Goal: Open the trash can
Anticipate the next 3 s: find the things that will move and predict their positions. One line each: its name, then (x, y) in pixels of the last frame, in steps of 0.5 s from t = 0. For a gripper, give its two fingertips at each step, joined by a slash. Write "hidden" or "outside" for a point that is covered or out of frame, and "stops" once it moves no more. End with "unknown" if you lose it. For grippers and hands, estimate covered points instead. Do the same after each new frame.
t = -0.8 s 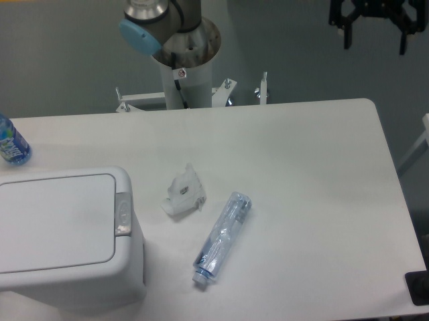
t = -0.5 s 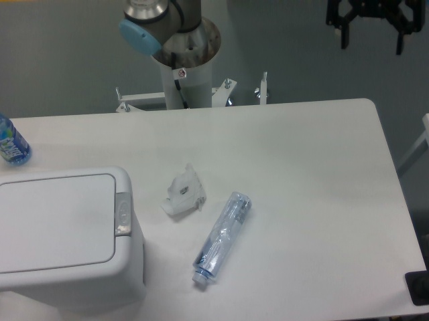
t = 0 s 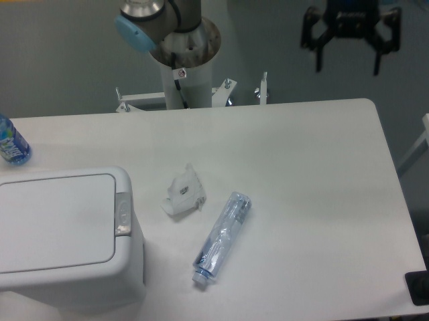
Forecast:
white trash can lid: (56, 223) (56, 223) (56, 223) (56, 223) (56, 223) (26, 212) (2, 212)
gripper: (381, 65)/(328, 62) (295, 132)/(244, 135) (235, 175)/(185, 175) (191, 216)/(138, 215) (183, 221)/(131, 219) (179, 224)/(128, 222) (180, 225)/(128, 223)

